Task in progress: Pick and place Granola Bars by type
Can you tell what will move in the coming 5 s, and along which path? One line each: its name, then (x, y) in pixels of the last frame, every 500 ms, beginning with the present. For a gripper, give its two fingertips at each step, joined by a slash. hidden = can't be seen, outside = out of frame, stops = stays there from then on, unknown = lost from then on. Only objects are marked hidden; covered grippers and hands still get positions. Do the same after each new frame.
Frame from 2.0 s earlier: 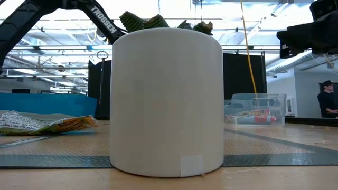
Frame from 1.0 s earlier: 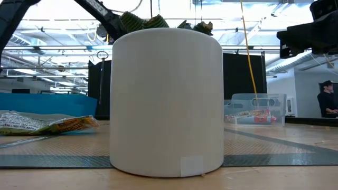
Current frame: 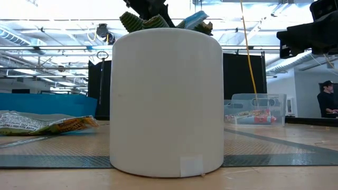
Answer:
blue granola bar: (187, 25) (185, 11) (155, 5) (137, 2) hidden (139, 6) (149, 13) hidden hidden hidden hidden
robot's left gripper: (176, 33)/(176, 33) (174, 22)/(174, 22) (144, 14)/(144, 14) outside outside (130, 10)/(130, 9) (138, 23)/(138, 23) (140, 54)/(140, 54) (151, 74)/(151, 74) (156, 84)/(156, 84) (145, 89)/(145, 89)

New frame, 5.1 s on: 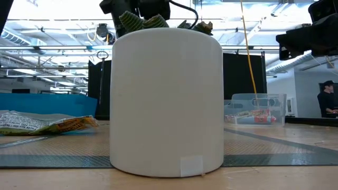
robot's left gripper: (144, 89)/(144, 89) (142, 91)/(142, 91) (140, 93)/(140, 93) (132, 94)/(132, 94) (137, 93)/(137, 93) (143, 91)/(143, 91) (144, 91)/(144, 91) (145, 90)/(145, 90) (153, 85)/(154, 83) (175, 41)/(174, 37) (158, 34)/(159, 29)

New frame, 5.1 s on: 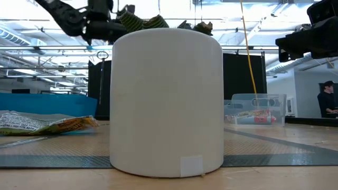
robot's left gripper: (157, 41)/(158, 35) (164, 80)/(167, 77) (188, 83)/(189, 83) (195, 102)/(195, 102) (199, 104)/(199, 104) (198, 100)/(198, 100) (195, 87)/(195, 87) (151, 98)/(151, 98) (148, 99)/(149, 100) (161, 100)/(162, 100) (187, 67)/(187, 67)

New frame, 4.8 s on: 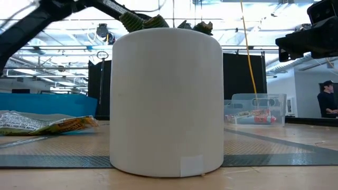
robot's left gripper: (182, 88)/(183, 88) (160, 68)/(160, 67) (136, 99)/(138, 99) (140, 115)/(142, 116) (137, 114)/(139, 117) (141, 112)/(141, 116) (147, 118)/(148, 122) (151, 115)/(152, 118) (152, 116)/(153, 117) (153, 116)/(154, 116) (156, 115)/(157, 114)

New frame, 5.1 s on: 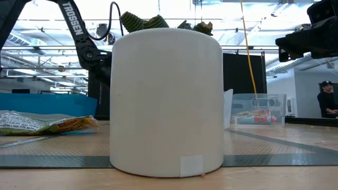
clear plastic bin: (203, 109) (205, 109) (210, 110) (217, 110) (219, 110) (219, 110) (219, 110) (219, 110) (215, 110) (212, 110) (206, 104)
robot's left gripper: (157, 115)/(157, 114) (160, 111)/(161, 111) (160, 119)/(161, 118) (166, 117)/(167, 117) (163, 118)/(163, 118) (161, 81)/(161, 81) (163, 47)/(163, 47) (168, 73)/(168, 73) (167, 93)/(167, 93) (157, 87)/(157, 87) (143, 86)/(143, 85)

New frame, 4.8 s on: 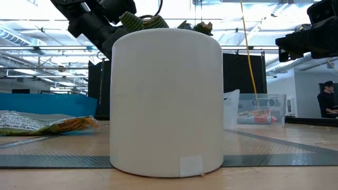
clear plastic bin: (209, 109) (203, 101) (199, 109) stops
robot's left gripper: (150, 82)/(150, 82) (140, 87)/(140, 87) (137, 76)/(137, 76) (150, 62)/(150, 61) (157, 73)/(157, 73) (159, 82)/(159, 82) (165, 76)/(165, 75) (155, 34)/(154, 30) (112, 37)/(110, 32) (98, 59)/(97, 55) (94, 59)/(92, 56)
robot's right gripper: (284, 40)/(276, 43) (284, 40)/(276, 43) (284, 40)/(276, 43) (284, 41)/(276, 44) (284, 41)/(276, 44) (283, 41)/(276, 44) (283, 41)/(276, 44) (283, 41)/(276, 44) (283, 41)/(276, 44) (283, 40)/(276, 44) (281, 11)/(274, 18)

